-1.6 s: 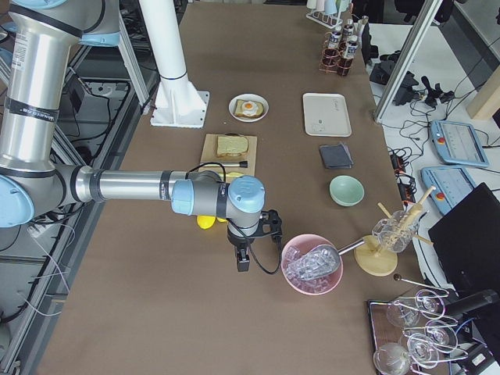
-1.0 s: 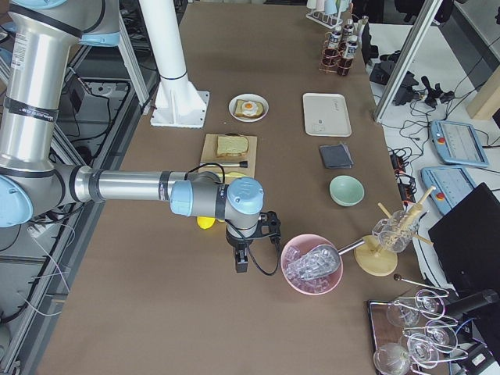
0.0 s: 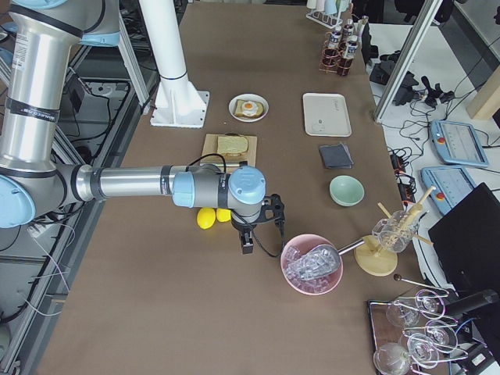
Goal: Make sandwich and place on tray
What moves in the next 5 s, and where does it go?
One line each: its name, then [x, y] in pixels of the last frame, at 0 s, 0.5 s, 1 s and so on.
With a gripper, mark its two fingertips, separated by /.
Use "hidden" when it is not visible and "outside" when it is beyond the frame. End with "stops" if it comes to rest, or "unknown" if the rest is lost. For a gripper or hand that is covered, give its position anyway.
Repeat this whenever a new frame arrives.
robot's right gripper: [241, 221]/[245, 247] [245, 196]/[249, 221] [252, 169]/[254, 192] [248, 141]/[248, 161] [240, 132]/[240, 151] [235, 134]/[235, 152] [233, 143]/[233, 156] [232, 152]/[233, 155] stops

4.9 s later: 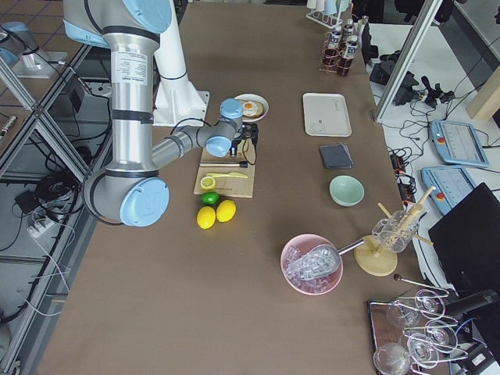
plain bread slice: [232, 145] [236, 142] [240, 138] [248, 122] [250, 113] [249, 107] [249, 105] stops
robot's right gripper: [233, 151]/[233, 157] [234, 153]/[234, 153] [239, 145]/[239, 146] [247, 127]/[247, 128] [251, 106]/[251, 106] [248, 97]/[248, 98] [248, 101]/[248, 101] [249, 105]/[249, 105] [248, 106]/[248, 107] [248, 107]/[248, 107] [249, 103]/[247, 113]

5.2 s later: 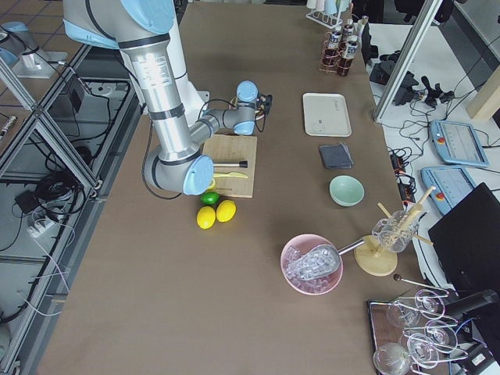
robot's left gripper: outside [273, 15]/[273, 18] [267, 37]/[269, 41] [259, 56]/[260, 60] [255, 70]/[256, 74] [255, 75]/[255, 79] [254, 77]/[254, 81] [250, 83]/[250, 88] [251, 89]/[251, 94] [250, 92]/[250, 96] [248, 95]/[248, 97]
robot's right gripper: [252, 101]/[248, 116] [262, 108]/[257, 126] [267, 129]/[262, 148] [262, 162]/[259, 183] [248, 192]/[246, 214] [237, 215]/[237, 239] [245, 233]/[247, 259] [249, 246]/[253, 272] [251, 250]/[256, 277] stops

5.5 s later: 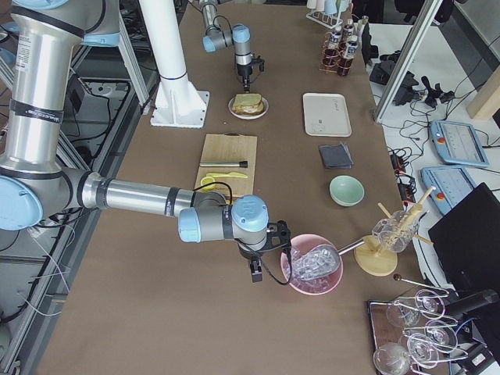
plain bread slice: [248, 101] [257, 99] [266, 97] [276, 95] [303, 96] [323, 99] [327, 104] stops
round white plate: [248, 106] [257, 104] [266, 103] [276, 101] [303, 102] [323, 104] [327, 109] stops
bread slice with fried egg: [248, 107] [257, 105] [266, 103] [276, 102] [303, 103] [323, 105] [327, 110] stops
robot's left gripper: [248, 96]/[248, 97] [248, 96]/[248, 96] [255, 91]/[255, 91] [273, 89]/[273, 89] [303, 88]/[303, 88] [318, 93]/[319, 93] [322, 97]/[322, 97] [321, 100]/[321, 100] [322, 97]/[322, 98] [313, 74]/[316, 77] [299, 29]/[298, 35]

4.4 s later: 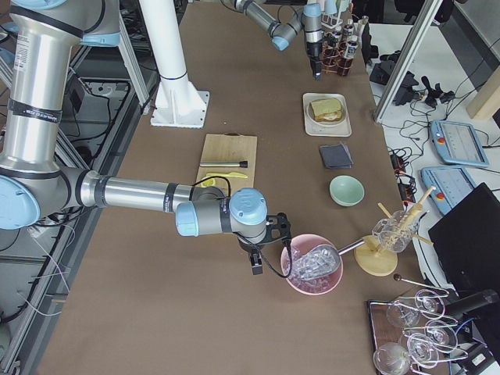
robot's left gripper: [315, 78]/[318, 81] [301, 37]/[300, 42] outside/[289, 3] outside outside outside outside outside stops
robot's right gripper: [252, 241]/[256, 268] [254, 240]/[259, 267] [253, 245]/[258, 273] [252, 250]/[255, 277] [252, 249]/[255, 277] [253, 246]/[257, 273] [267, 234]/[271, 260] [263, 232]/[267, 259] [260, 231]/[264, 258] stops

